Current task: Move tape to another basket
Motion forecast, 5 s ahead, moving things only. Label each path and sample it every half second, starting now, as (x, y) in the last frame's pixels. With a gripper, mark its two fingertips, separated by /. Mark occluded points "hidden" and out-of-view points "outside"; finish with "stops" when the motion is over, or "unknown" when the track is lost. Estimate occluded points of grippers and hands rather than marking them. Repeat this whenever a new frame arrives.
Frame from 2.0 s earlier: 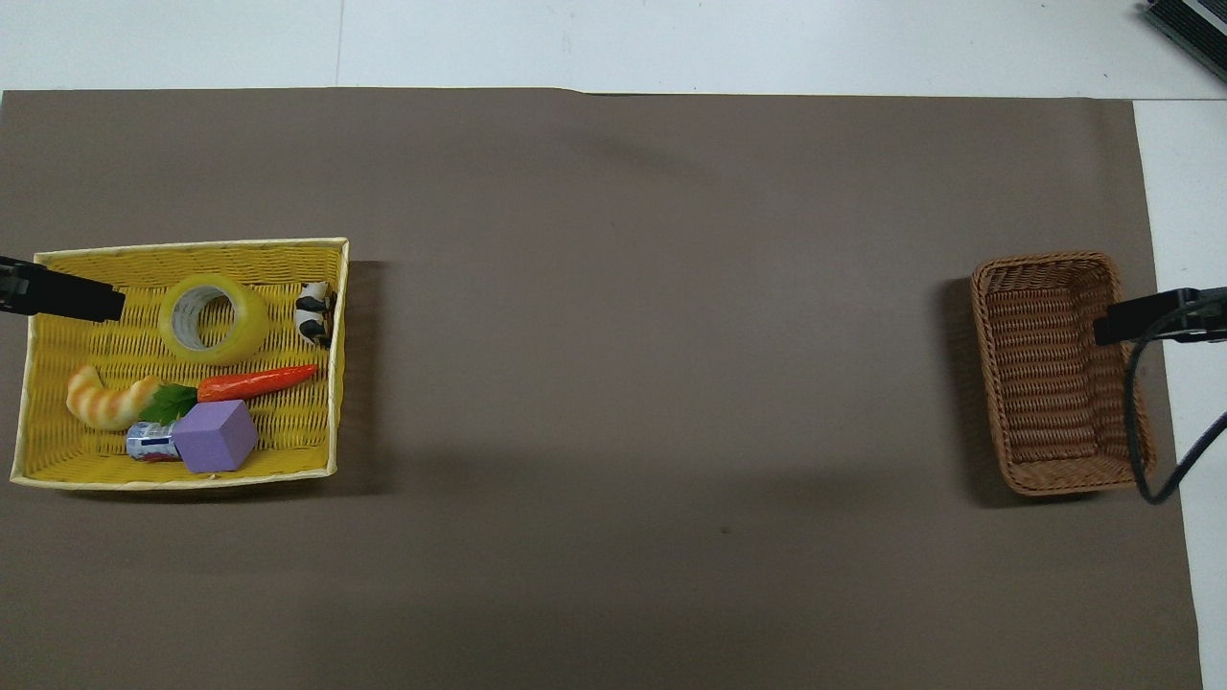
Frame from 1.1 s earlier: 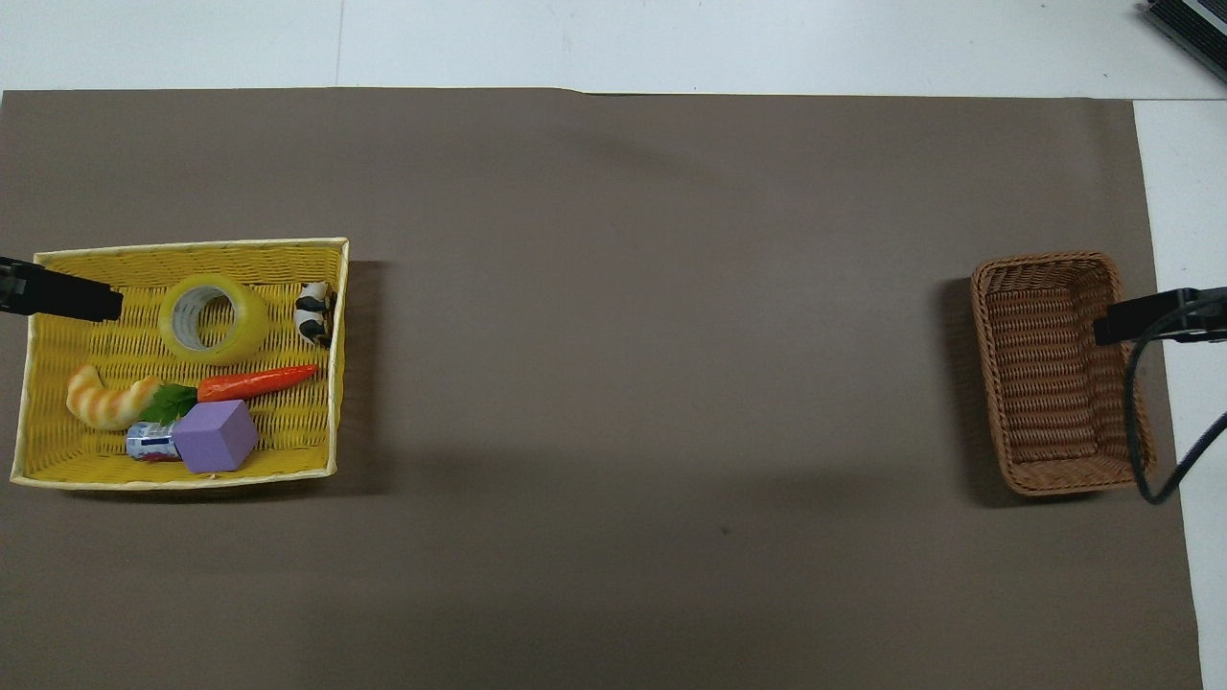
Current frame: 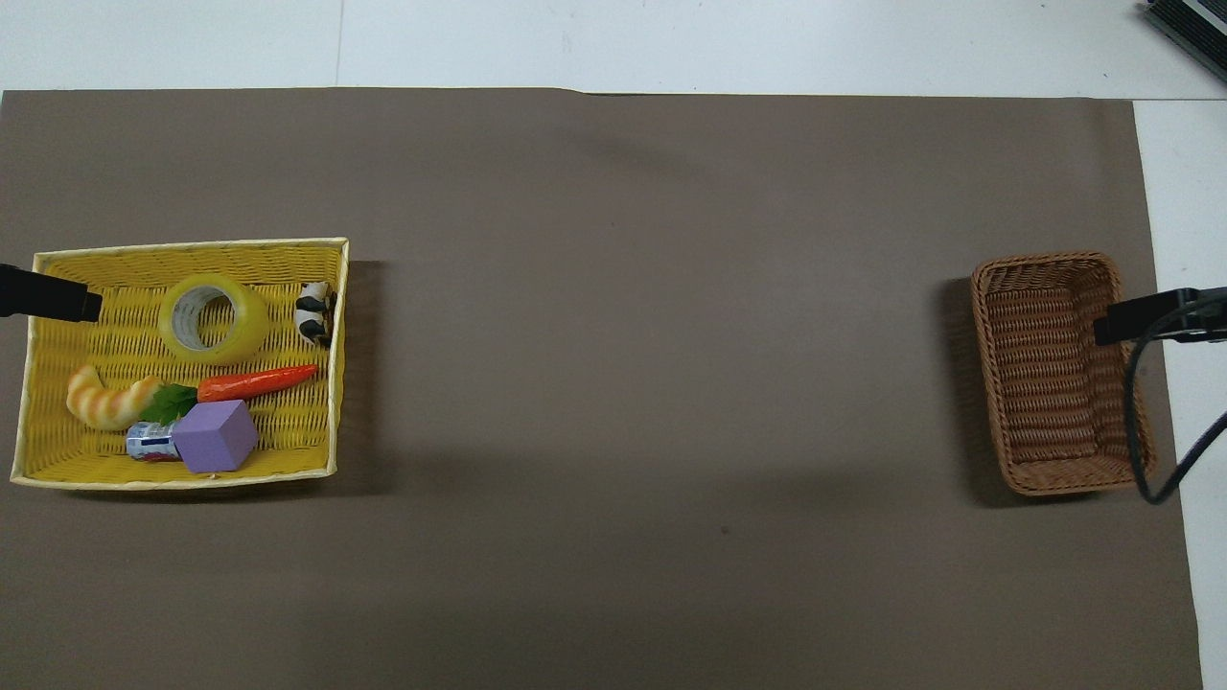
yellow tape roll: (213, 318) (213, 318) (213, 318) (213, 318) (213, 318) (213, 318) (213, 318) (213, 318) (214, 316) (213, 308) (225, 285)
robot's left gripper: (87, 305)/outside (83, 294)/outside (93, 290)/outside (119, 302)/(22, 294) (151, 314)/(62, 308) (185, 325)/(105, 321) (185, 308)/(111, 308) (184, 309)/(132, 310) (173, 315)/(158, 315) (164, 295)/(148, 295) (190, 274)/(173, 274)
robot's right gripper: (1213, 326)/(1106, 329) (1213, 326)/(1106, 329) (1213, 326)/(1106, 329) (1213, 326)/(1106, 329) (1213, 326)/(1106, 329) (1213, 326)/(1106, 329) (1213, 326)/(1106, 329) (1211, 327)/(1105, 331) (1215, 328)/(1108, 331) (1154, 348)/(1060, 350) (1045, 366)/(973, 373)

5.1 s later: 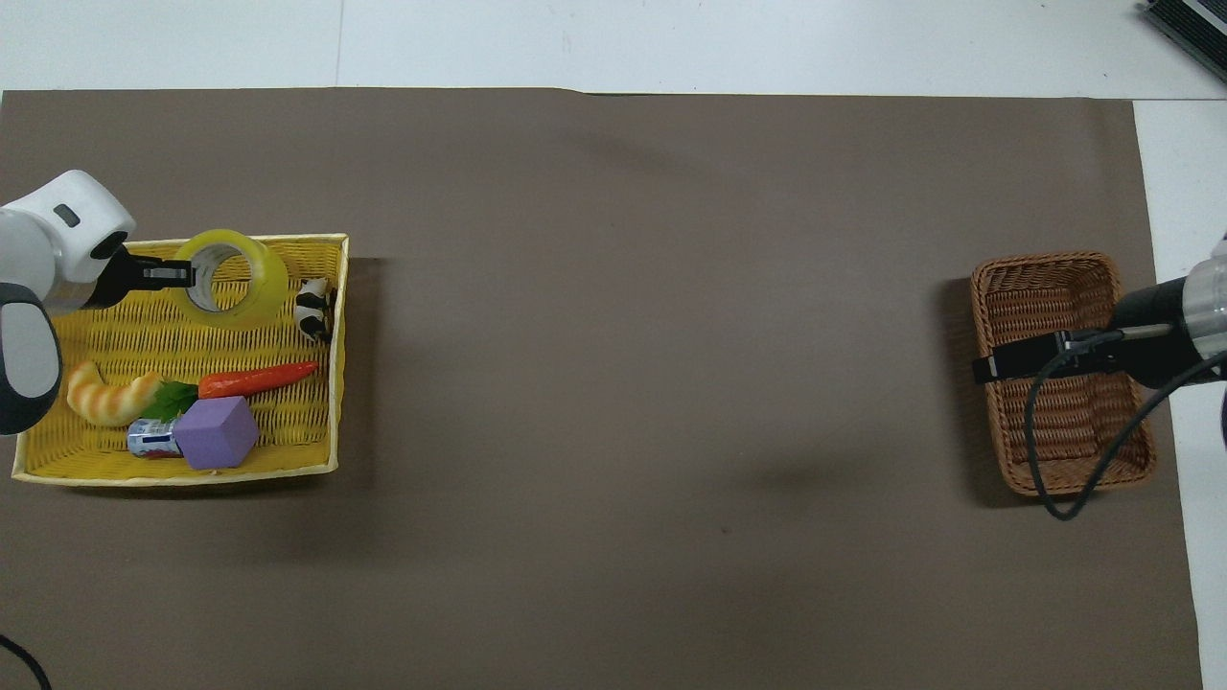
yellow tape roll: (230, 278) (315, 272) (477, 292) (549, 303) (588, 301) (615, 298) (628, 296) (629, 298) (629, 301) (654, 302) (711, 310)
robot's left gripper: (211, 271)/(194, 271) (341, 274)/(325, 276) (472, 298)/(456, 301) (526, 311)/(510, 315) (549, 307)/(534, 311) (583, 307)/(568, 313) (592, 304)/(576, 310) (592, 305)/(577, 312) (609, 298)/(555, 320) (550, 278)/(476, 301) (381, 241)/(295, 244)
robot's right gripper: (1019, 367)/(951, 376) (880, 343)/(820, 352) (753, 328)/(689, 328) (713, 316)/(648, 319) (685, 323)/(620, 328) (667, 295)/(624, 295) (657, 289)/(652, 288) (657, 291)/(653, 291) (657, 296)/(653, 295) (688, 303)/(684, 303) (774, 309)/(770, 309)

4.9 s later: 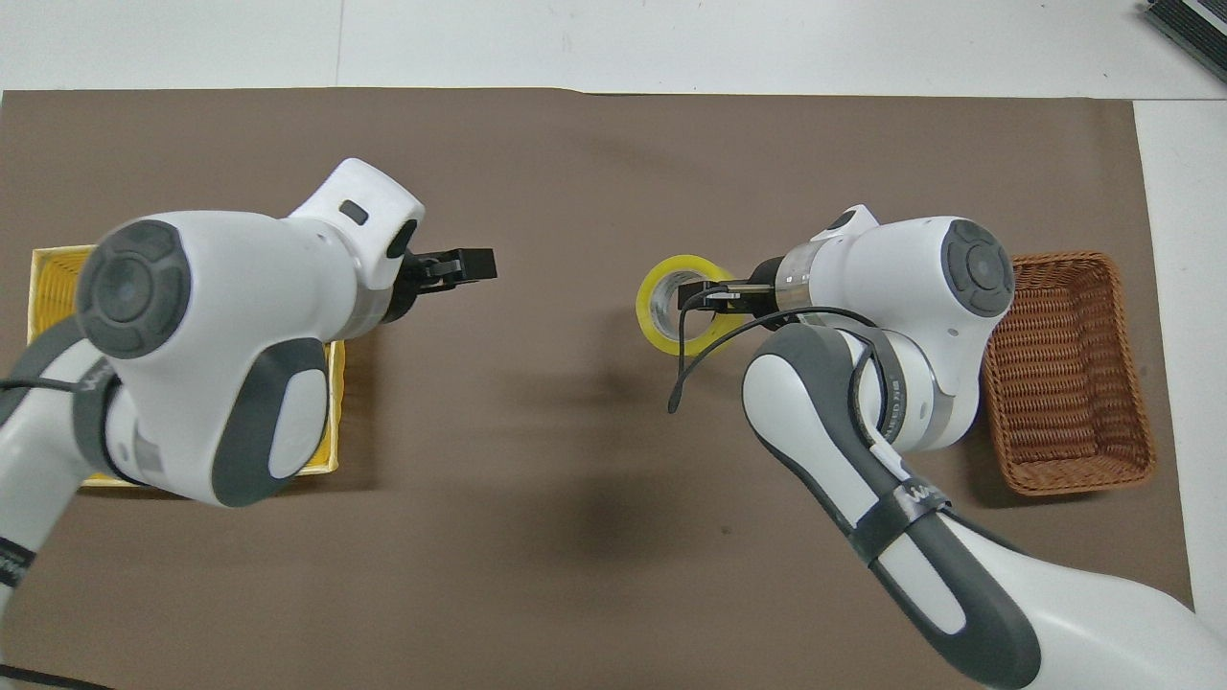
yellow tape roll: (690, 305) (795, 327) (896, 341) (1039, 358) (1073, 396) (1085, 400) stops
robot's left gripper: (409, 249)/(326, 256) (273, 235)/(176, 223) (190, 270)/(87, 253) (171, 298)/(66, 282) (167, 301)/(62, 285) (152, 294)/(43, 278) stops
robot's right gripper: (759, 305)/(755, 305) (849, 327)/(845, 327) (978, 336)/(974, 337) (1094, 354)/(1090, 355) (1109, 386)/(1094, 389) (1145, 378)/(1076, 391) (1153, 364)/(1081, 378) (1152, 289)/(1068, 306) (1115, 268)/(1017, 273) (1164, 316)/(1057, 320) (1200, 334)/(1088, 336)

